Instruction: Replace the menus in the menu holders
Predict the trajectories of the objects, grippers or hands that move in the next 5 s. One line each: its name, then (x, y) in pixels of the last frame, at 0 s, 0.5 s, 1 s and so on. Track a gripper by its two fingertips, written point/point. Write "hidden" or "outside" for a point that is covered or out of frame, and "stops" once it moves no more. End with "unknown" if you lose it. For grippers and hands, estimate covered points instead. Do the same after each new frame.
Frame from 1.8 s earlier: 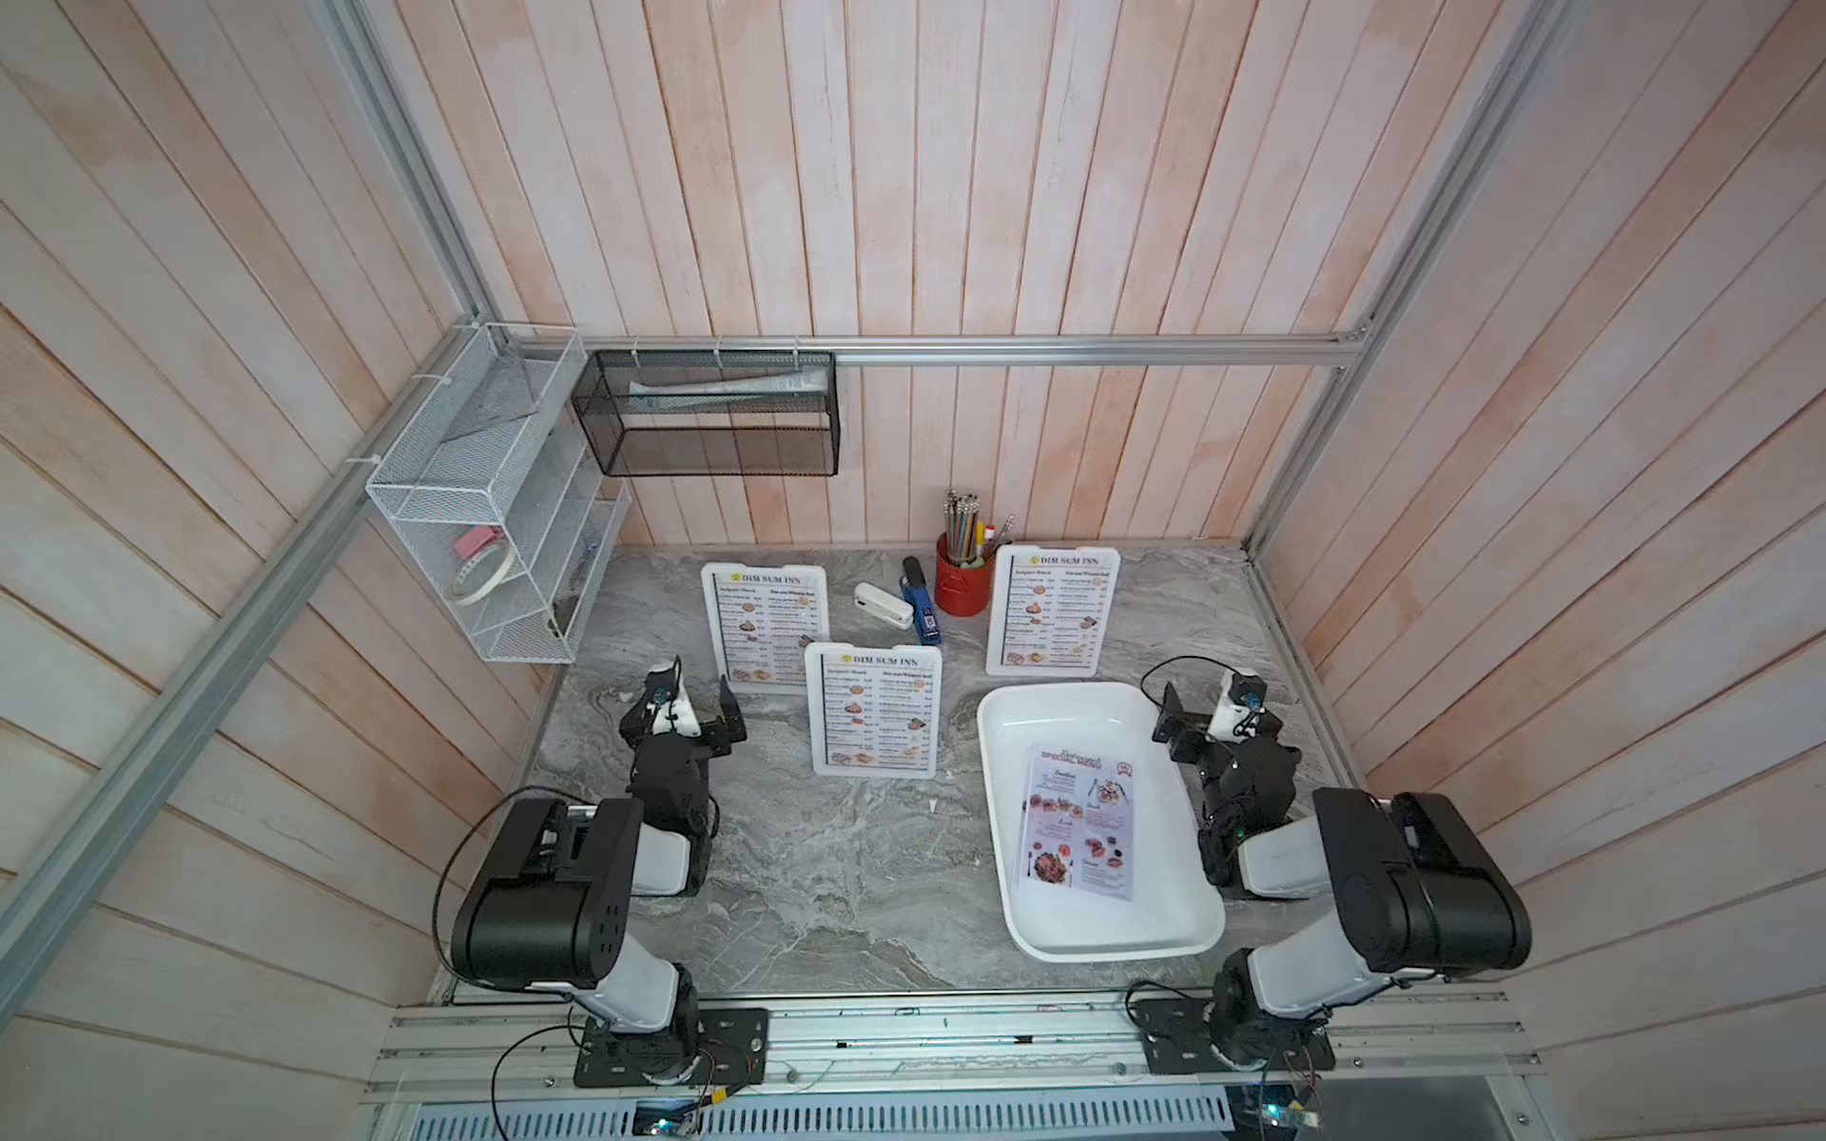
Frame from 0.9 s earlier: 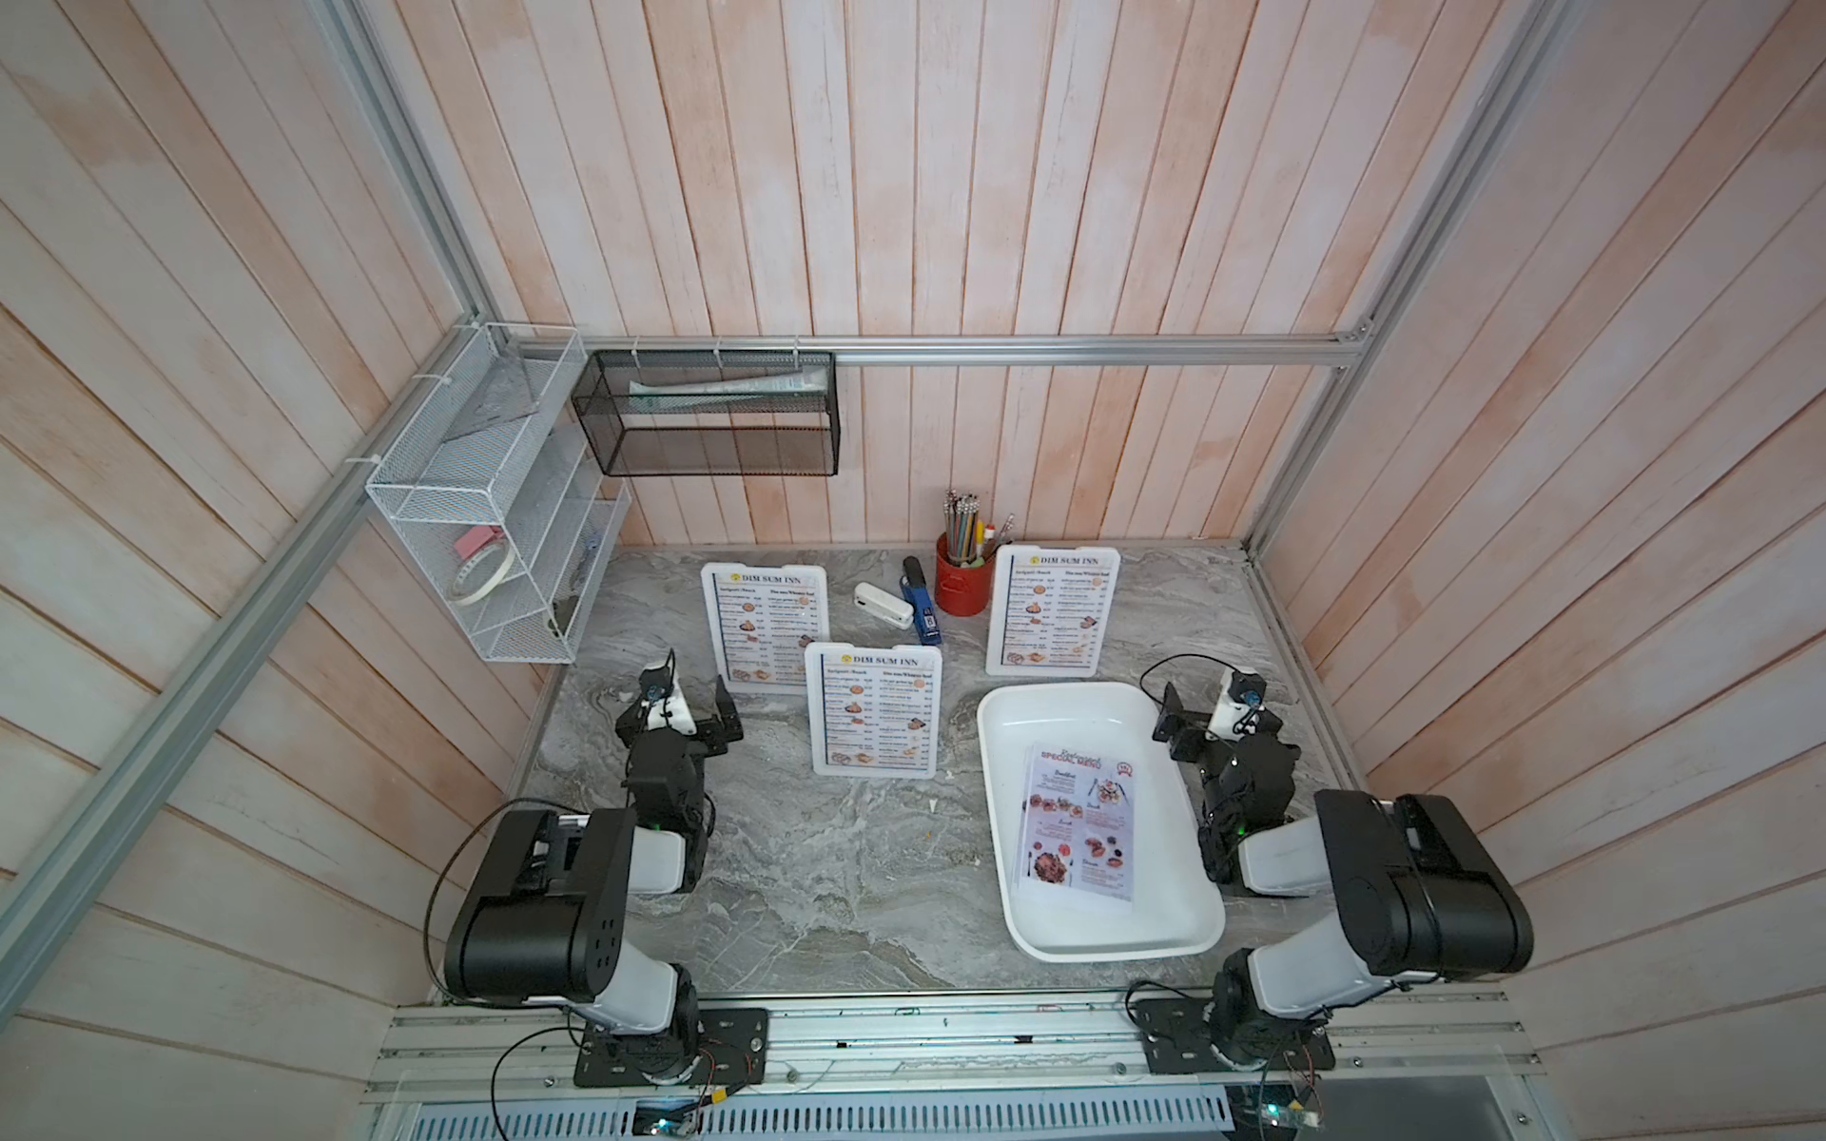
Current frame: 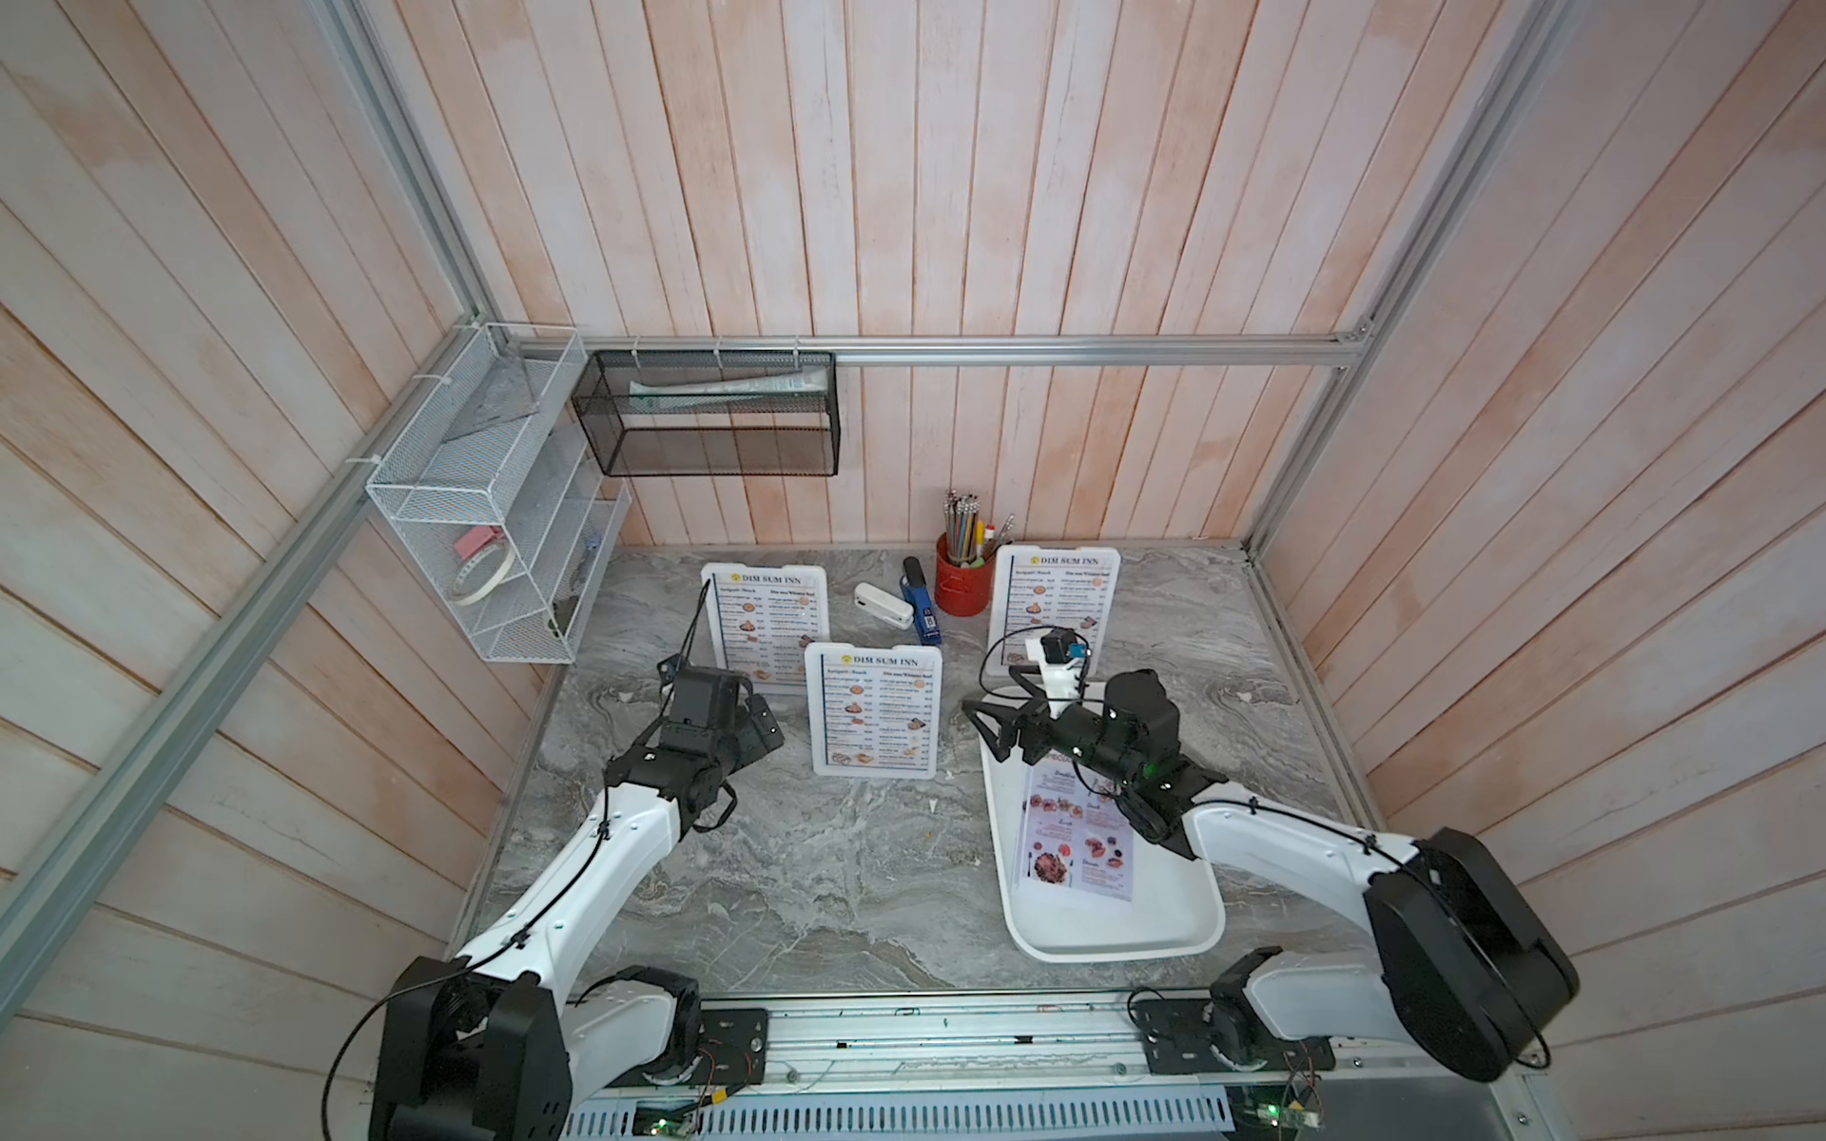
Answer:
robot's left gripper: (698, 751)/(763, 718) (745, 777)/(810, 747) (770, 729)/(834, 705) (779, 719)/(843, 702) (743, 748)/(810, 727) (743, 748)/(810, 728) (743, 748)/(810, 728) (743, 748)/(811, 728) (756, 745)/(825, 728) stops
robot's right gripper: (965, 703)/(1008, 672) (909, 696)/(944, 666) (899, 730)/(927, 691) (915, 636)/(943, 622) (889, 638)/(900, 634) (881, 665)/(891, 661) stops

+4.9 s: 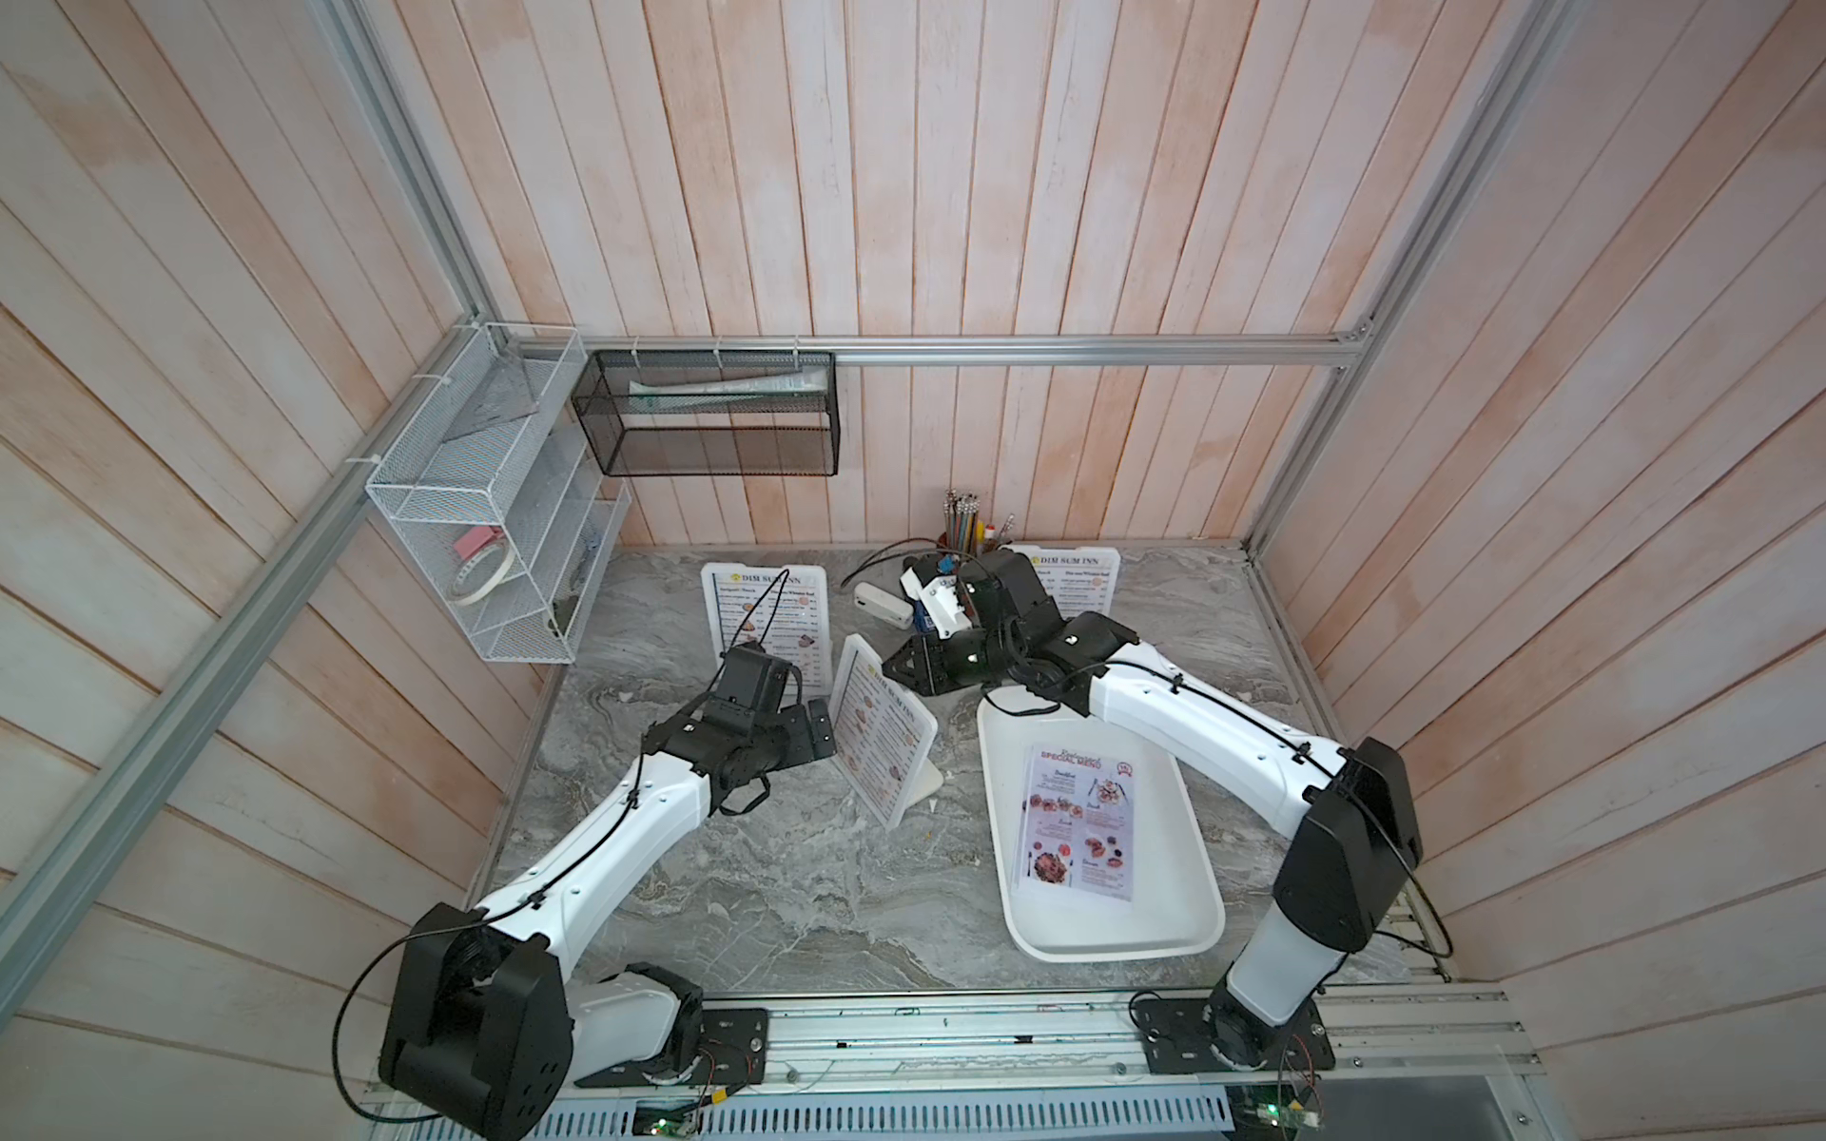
white dim sum menu sheet: (882, 730) (882, 730) (882, 730) (882, 730) (882, 730) (882, 725) (883, 705) (898, 639) (917, 606) (869, 672) (820, 737)
robot's left gripper: (760, 745)/(828, 728) (761, 745)/(829, 729) (761, 745)/(829, 729) (761, 745)/(829, 728) (763, 745)/(831, 728) (765, 744)/(833, 727) (765, 742)/(833, 726) (753, 726)/(823, 709) (716, 714)/(785, 690) (714, 701)/(784, 677) (678, 697)/(745, 665)
robot's right gripper: (883, 670)/(894, 667) (884, 677)/(895, 674) (884, 683)/(887, 682) (884, 681)/(886, 681) (883, 682)/(885, 681) (880, 675)/(882, 675) (880, 655)/(880, 655) (907, 581)/(907, 581) (937, 592)/(937, 592) (880, 712)/(880, 712) (845, 713)/(845, 713)

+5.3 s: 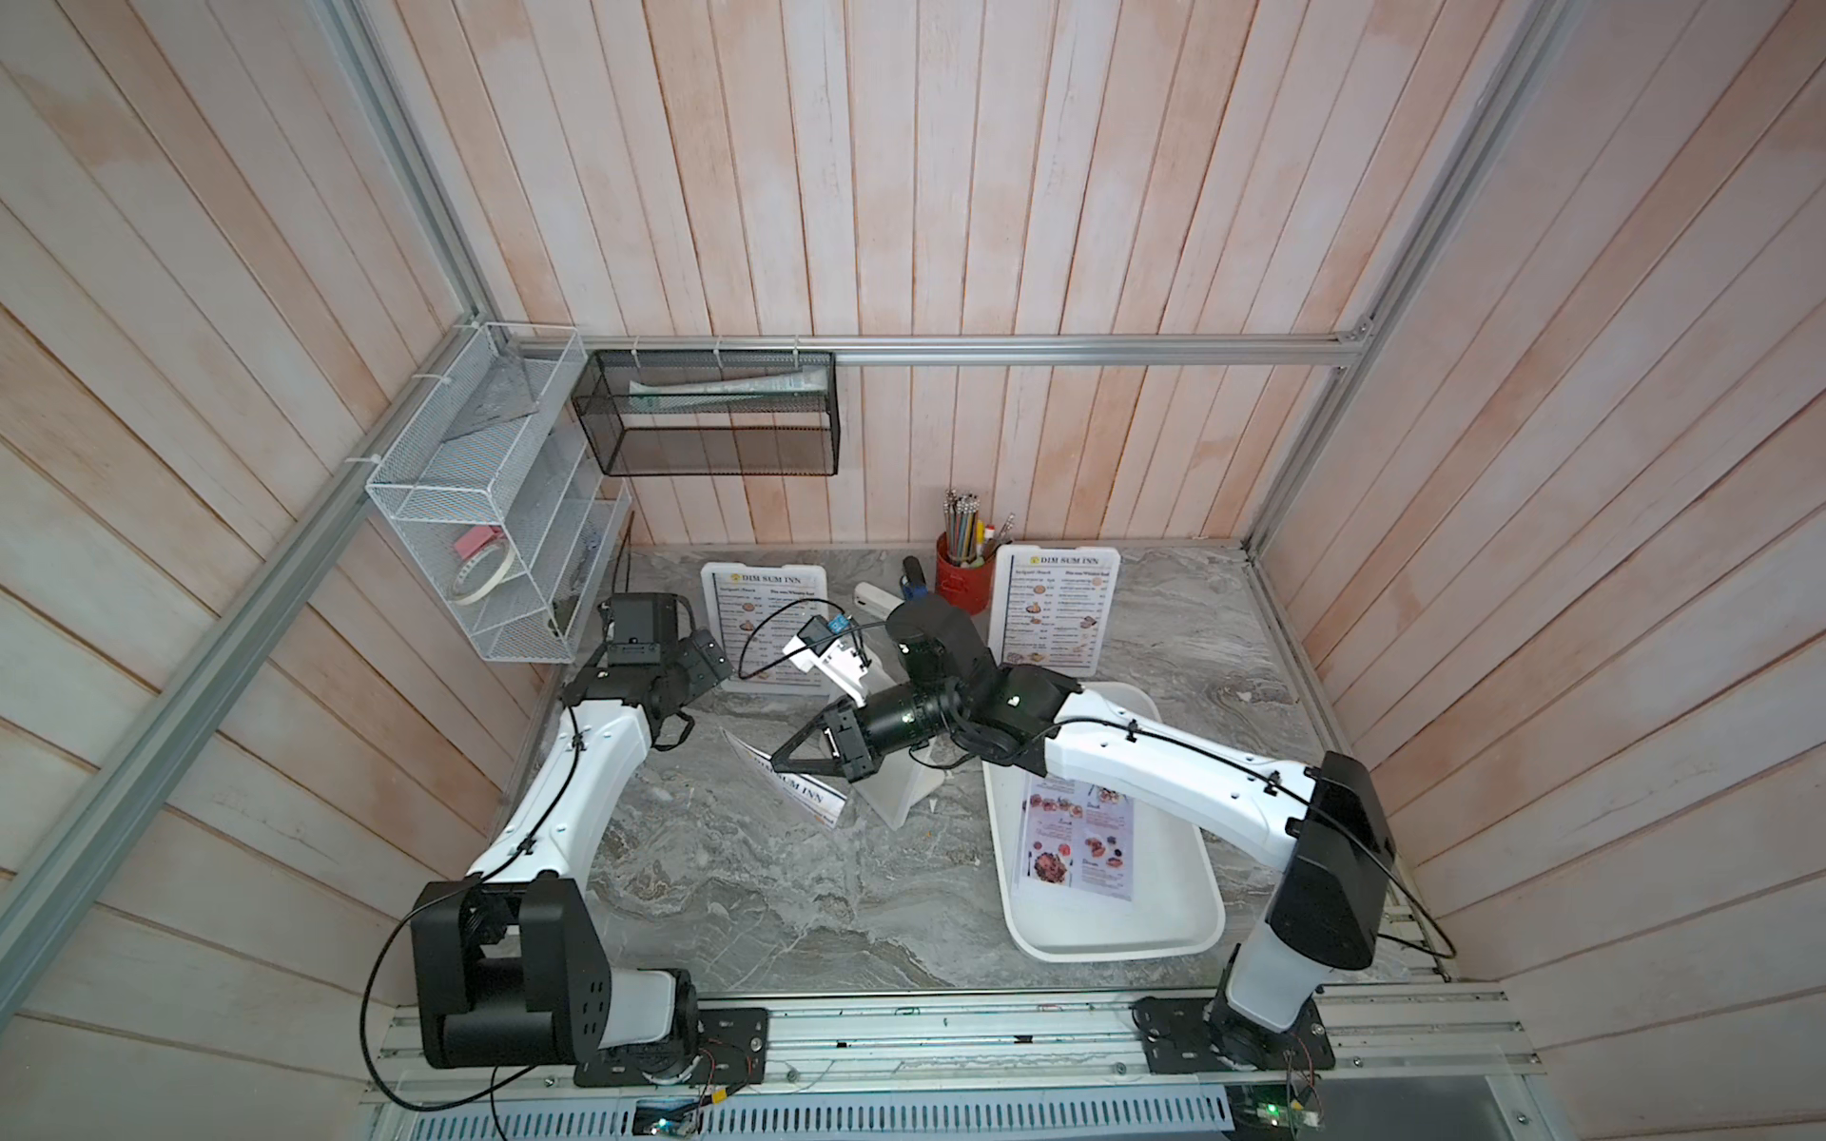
white dim sum menu sheet: (790, 776) (742, 824) (736, 853) stops
robot's left gripper: (648, 698)/(710, 658) (641, 696)/(703, 654) (640, 688)/(703, 648) (711, 642)/(783, 620) (882, 659)/(956, 671) (1009, 781)/(1077, 813) (998, 842)/(1052, 863) (1008, 860)/(1051, 877) (1023, 876)/(1066, 894) (1005, 833)/(1047, 846) (1005, 807)/(1033, 813)
robot's right gripper: (774, 765)/(774, 765) (767, 751)/(767, 751) (759, 725)/(772, 718) (843, 621)/(870, 609) (1060, 667)/(1098, 680) (1087, 778)/(1139, 802) (1084, 782)/(1132, 809) (1099, 785)/(1152, 813) (1085, 773)/(1131, 802) (1094, 766)/(1145, 793) (1076, 782)/(1111, 801)

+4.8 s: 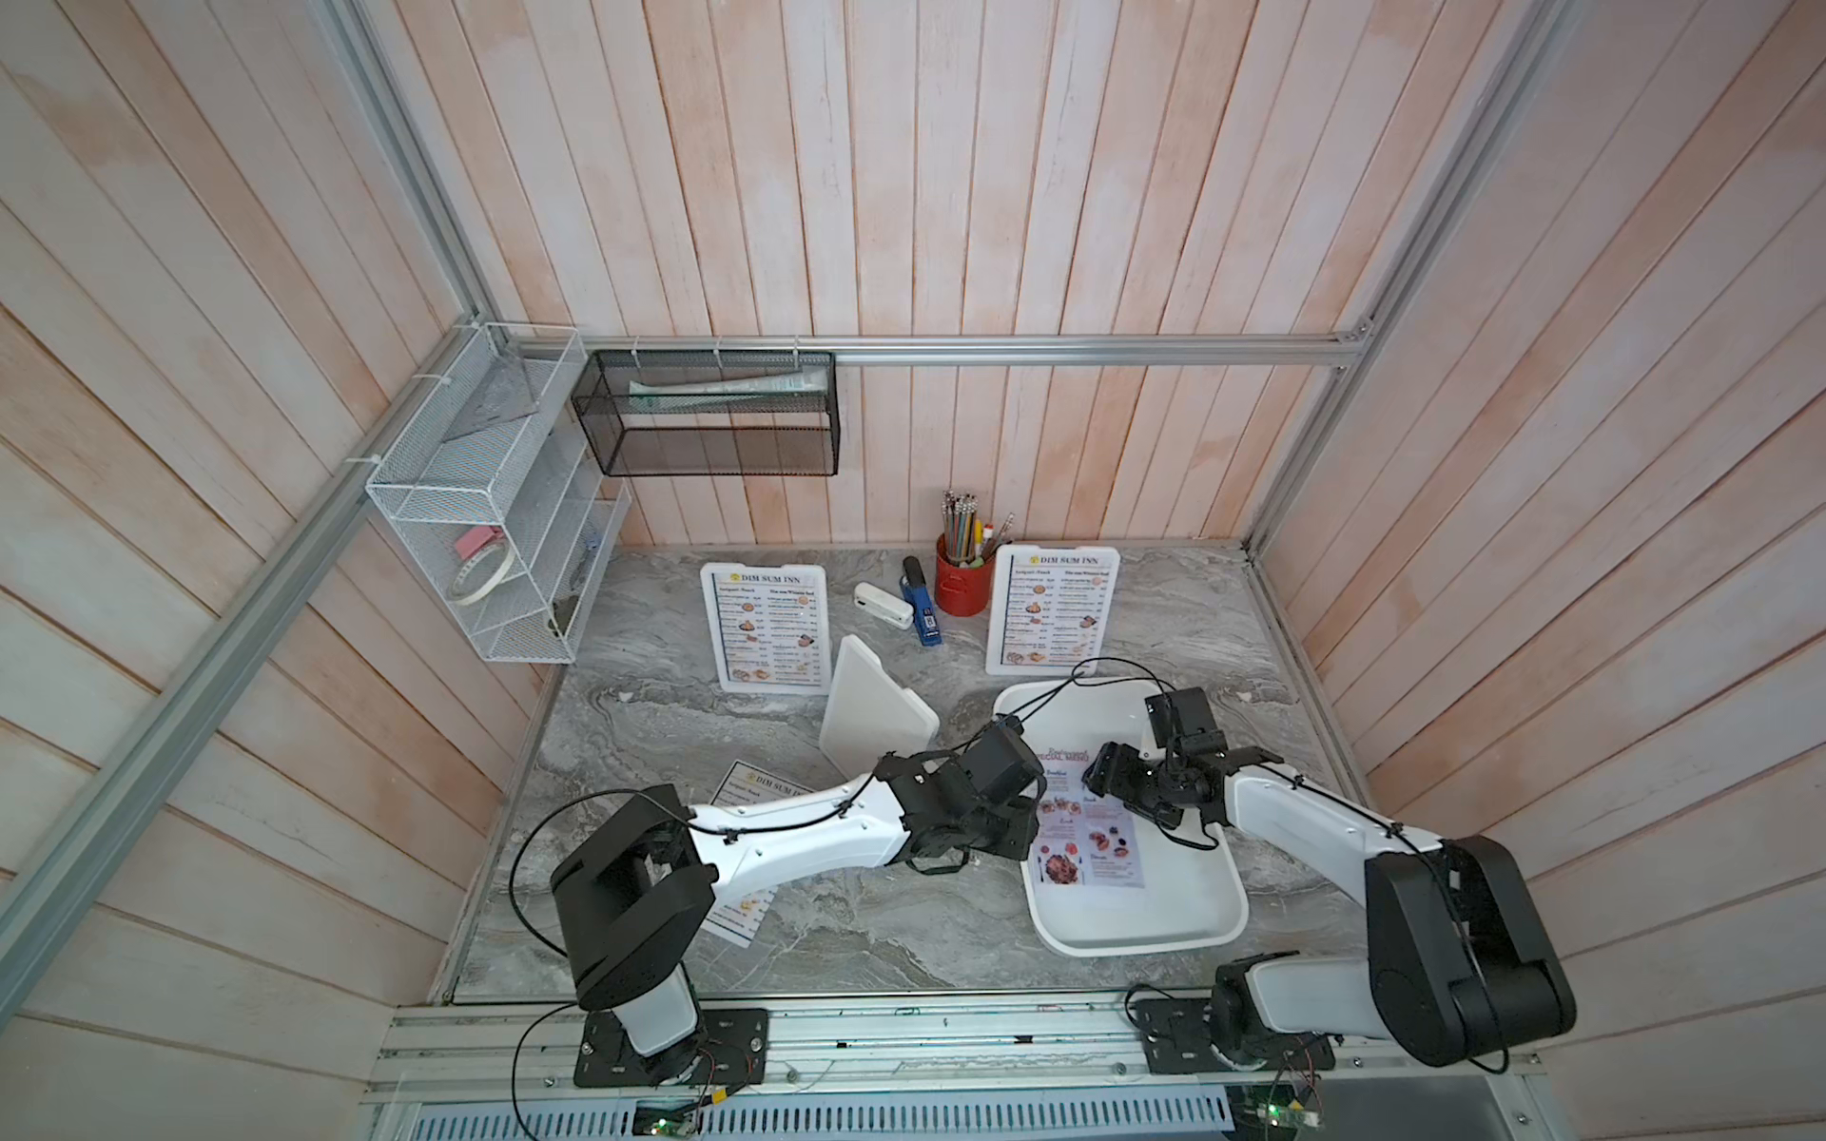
pink special menu sheet: (1084, 819) (1070, 815) (1064, 811) (1064, 811) (1064, 813) (1064, 813) (1064, 813) (1064, 813) (1064, 807) (1061, 791) (1043, 703)
robot's left gripper: (1005, 821)/(1036, 829) (999, 806)/(1025, 811) (1018, 796)/(1037, 799) (1023, 796)/(1042, 798) (1021, 800)/(1038, 802) (1018, 801)/(1035, 802) (1026, 798)/(1042, 799) (1028, 802)/(1044, 803) (1036, 805)/(1038, 806) (1047, 788)/(1047, 788) (1058, 691)/(1058, 691)
robot's right gripper: (1086, 779)/(1129, 801) (1067, 784)/(1097, 803) (1067, 785)/(1097, 804) (1067, 786)/(1097, 805) (1067, 786)/(1097, 805) (1067, 786)/(1096, 805) (1068, 787)/(1096, 805) (1068, 787)/(1096, 806) (1067, 787)/(1098, 806) (1087, 731)/(1124, 750) (1099, 704)/(1130, 704)

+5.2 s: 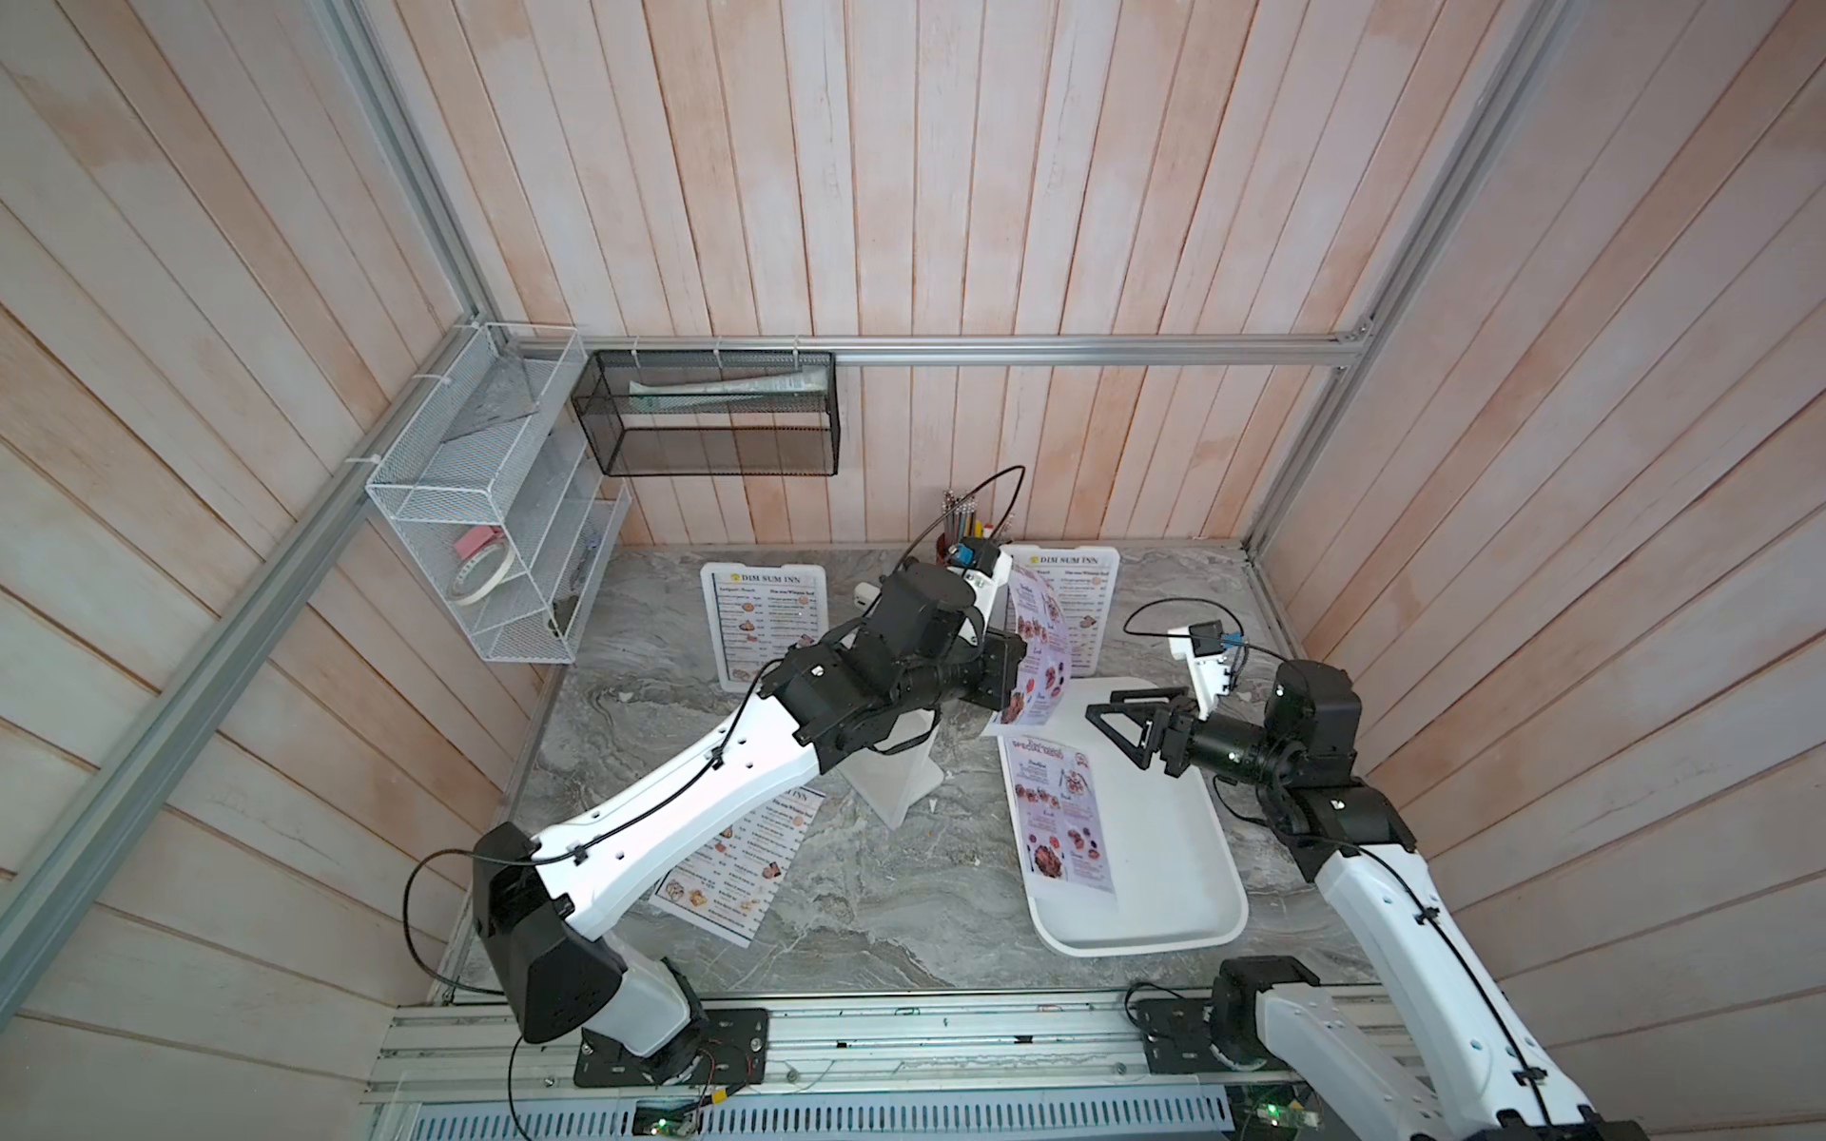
pink special menu sheet: (1033, 650) (1039, 642) (1044, 633) (1022, 675) (1025, 662) (1033, 651) (1047, 656) (1050, 659) (1053, 665) (1061, 616) (1026, 593)
robot's left gripper: (1025, 651)/(1025, 651) (1020, 655)/(1021, 655) (1016, 657)/(1016, 658) (1018, 666)/(1018, 666) (1014, 664)/(1014, 664) (1002, 658)/(1002, 658) (999, 660)/(999, 660) (998, 661)/(998, 661) (999, 665)/(999, 665) (935, 640)/(980, 652) (807, 683)/(834, 678)
robot's right gripper: (1090, 709)/(1111, 698) (1075, 728)/(1072, 695) (1055, 729)/(1049, 699) (1057, 698)/(1050, 667) (1075, 690)/(1065, 655) (1085, 700)/(1076, 665) (1091, 700)/(1081, 664) (1091, 686)/(1085, 664) (1085, 667)/(1084, 665) (1078, 642)/(1078, 642) (1049, 574)/(1049, 574)

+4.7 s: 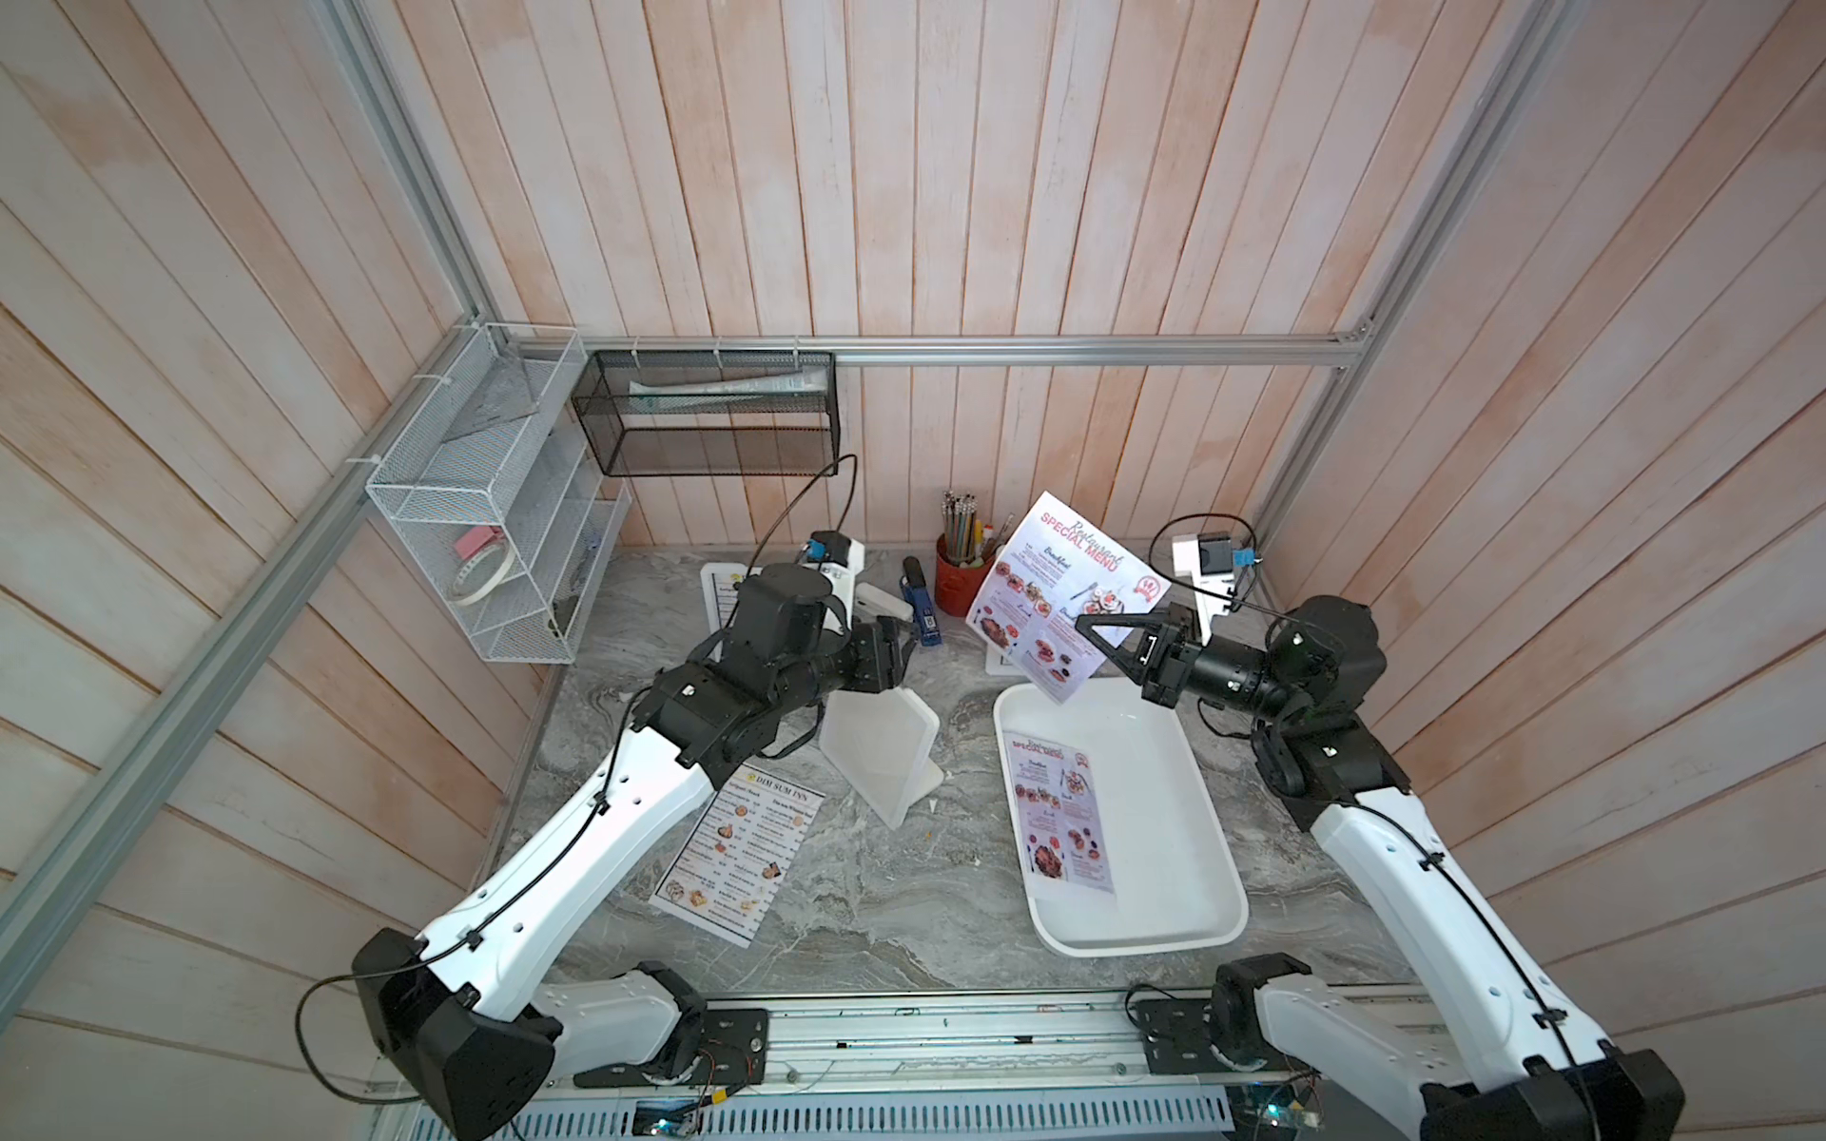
pink special menu sheet: (1064, 596) (1001, 590) (974, 598) (975, 613) (979, 628) (979, 633) (976, 636) (975, 638) (974, 633) stops
robot's left gripper: (870, 629)/(916, 632) (806, 708)/(830, 703) (830, 691)/(857, 687) (814, 682)/(851, 674) (804, 701)/(842, 691) (804, 703)/(844, 694) stops
robot's right gripper: (1078, 619)/(1078, 619) (1010, 580)/(1010, 580) (979, 610)/(979, 610) (976, 617)/(976, 617) (980, 629)/(981, 629) (981, 632)/(981, 632) (983, 635)/(983, 635) (979, 637)/(979, 637) (980, 636)/(980, 636) (976, 639)/(976, 639) (970, 626)/(970, 626)

